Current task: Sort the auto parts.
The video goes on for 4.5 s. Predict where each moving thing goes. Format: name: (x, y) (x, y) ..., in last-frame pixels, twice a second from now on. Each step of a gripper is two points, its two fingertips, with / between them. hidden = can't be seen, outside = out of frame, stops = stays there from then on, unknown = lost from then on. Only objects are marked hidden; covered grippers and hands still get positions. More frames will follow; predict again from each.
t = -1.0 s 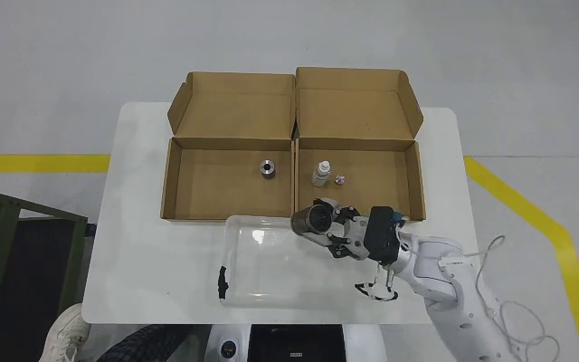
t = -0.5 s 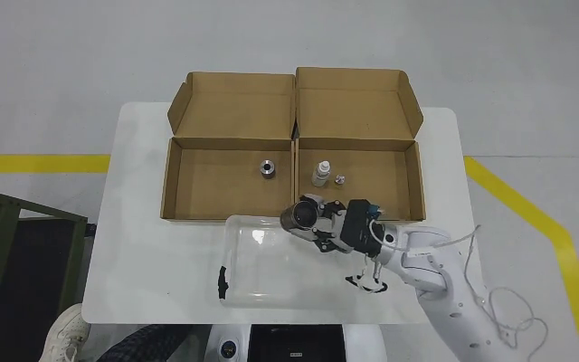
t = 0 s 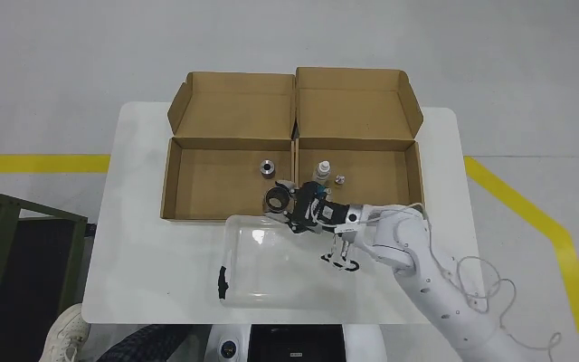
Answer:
dark metal cylindrical sleeve: (276, 201) (265, 190) (267, 191) stops
robot's right gripper: (265, 213)/(276, 186) (256, 201)/(266, 176) (258, 198)/(267, 176) (259, 200)/(268, 177) (254, 208)/(270, 169) (258, 219)/(282, 161) (303, 223)/(340, 165) (356, 226)/(401, 176) (390, 224)/(443, 180) (392, 226)/(445, 182)

